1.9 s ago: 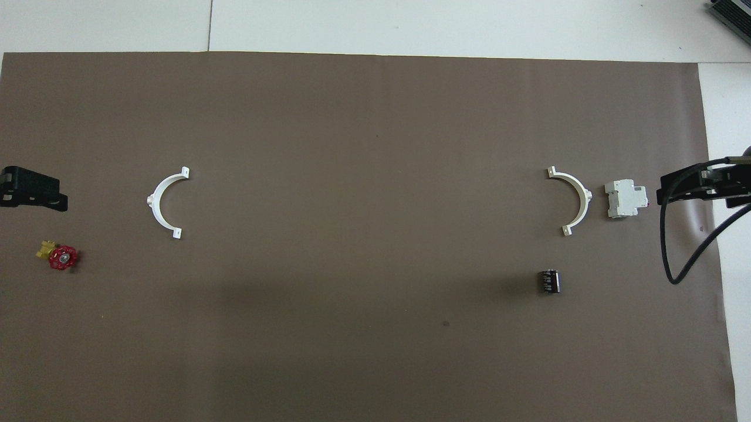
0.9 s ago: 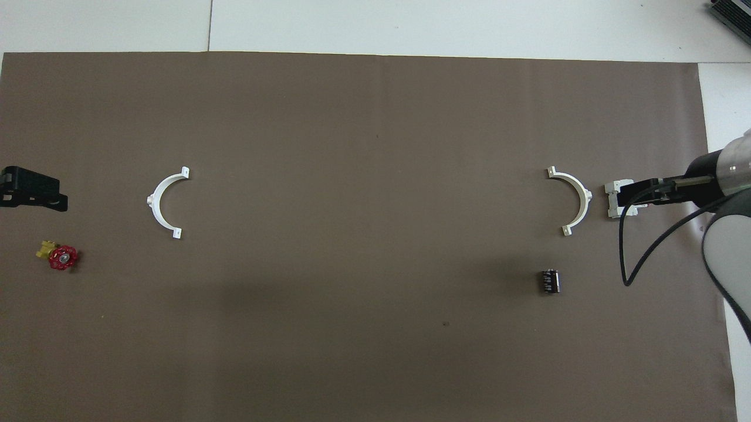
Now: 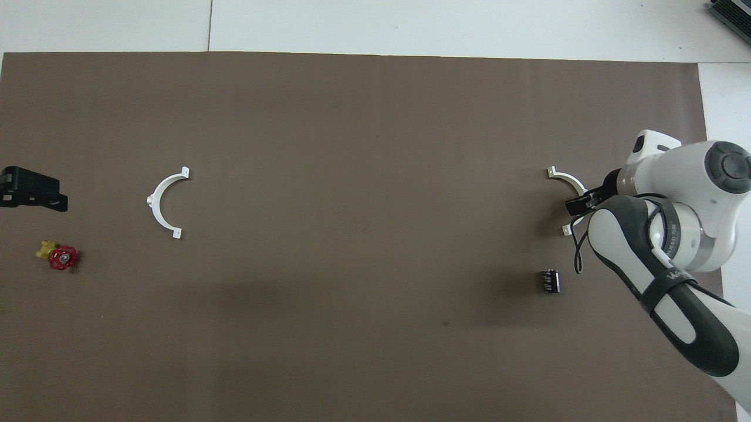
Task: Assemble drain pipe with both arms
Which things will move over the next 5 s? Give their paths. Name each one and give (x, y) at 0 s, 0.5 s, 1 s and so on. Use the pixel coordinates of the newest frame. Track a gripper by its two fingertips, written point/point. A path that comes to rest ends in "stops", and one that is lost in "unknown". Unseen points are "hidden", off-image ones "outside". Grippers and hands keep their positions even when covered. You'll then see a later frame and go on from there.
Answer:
white half-ring pipe clamp: (570, 200) (570, 200) (569, 197) (486, 184) (397, 200) (386, 215) stops
robot's left gripper: (55, 202)/outside (55, 202)/outside (55, 202)/outside (55, 202)/outside (55, 202)/outside (55, 202)/outside (55, 202)/outside (55, 202)/outside (57, 203)/outside (85, 204)/(20, 210) (122, 189)/(67, 196)
robot's right gripper: (605, 187)/(571, 206) (596, 190)/(572, 204) (585, 179)/(577, 182) (493, 175)/(484, 175) (413, 198)/(404, 198) (404, 209)/(395, 210) (406, 213)/(391, 215) (433, 196)/(391, 198) (548, 179)/(500, 173) (655, 193)/(603, 186) (740, 203)/(675, 199)

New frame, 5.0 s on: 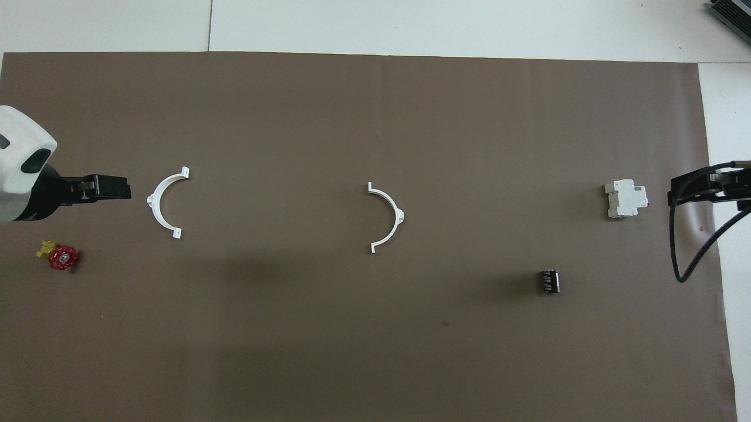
white half-ring pipe clamp: (168, 203) (168, 203) (168, 203) (168, 203) (168, 203) (168, 203) (168, 203) (185, 206) (231, 190) (318, 214) (358, 220)
robot's left gripper: (122, 189)/(66, 196) (164, 199)/(119, 207) (157, 200)/(114, 211) (172, 201)/(131, 214) (174, 205)/(134, 218) (174, 206)/(135, 219) (177, 209)/(145, 219) (167, 211)/(164, 212) (221, 195)/(217, 196) (318, 230)/(315, 231) (355, 223)/(353, 225)

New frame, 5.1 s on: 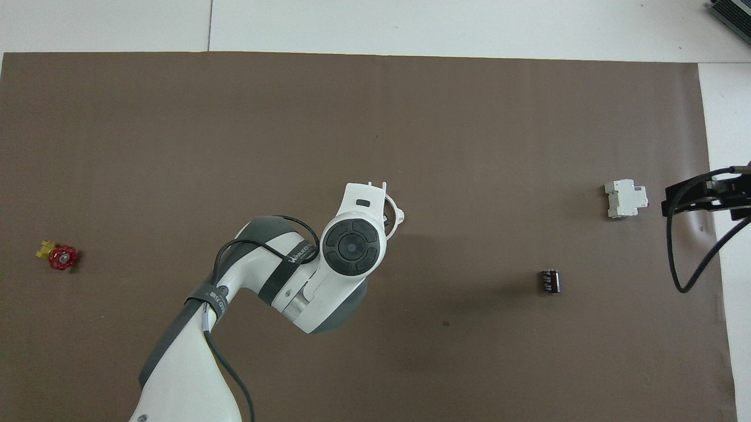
white half-ring pipe clamp: (365, 219) (347, 214) (345, 218) (347, 215) (348, 215) (350, 216) stops
robot's left gripper: (341, 215)/(338, 217) (335, 220)/(333, 221) (341, 227)/(339, 229) (344, 225)/(342, 227) (345, 225)/(342, 227) (347, 228)/(344, 230) (350, 230)/(348, 232) (351, 230)/(349, 232) (358, 224)/(337, 242) (308, 207)/(268, 230) (170, 198)/(113, 204)

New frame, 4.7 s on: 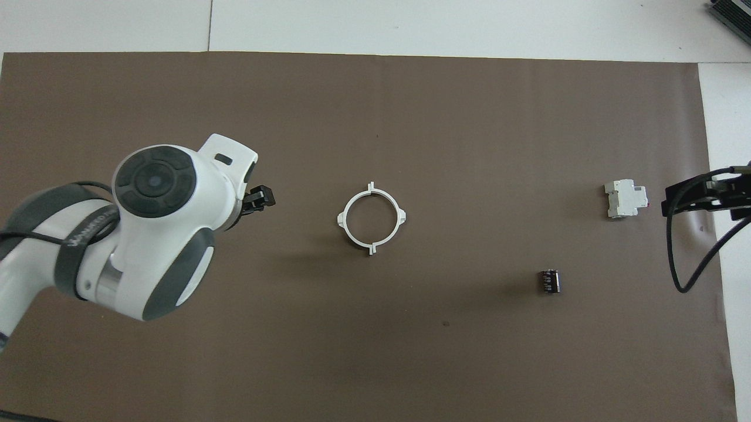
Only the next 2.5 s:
robot's left gripper: (258, 202)/(210, 219) (104, 206)/(44, 203) (70, 205)/(8, 200) (83, 180)/(22, 181) (80, 217)/(14, 219) (85, 217)/(18, 218)
robot's right gripper: (734, 213)/(669, 209) (734, 213)/(669, 209) (733, 213)/(668, 209) (728, 195)/(664, 192) (728, 192)/(664, 189) (721, 194)/(657, 192)

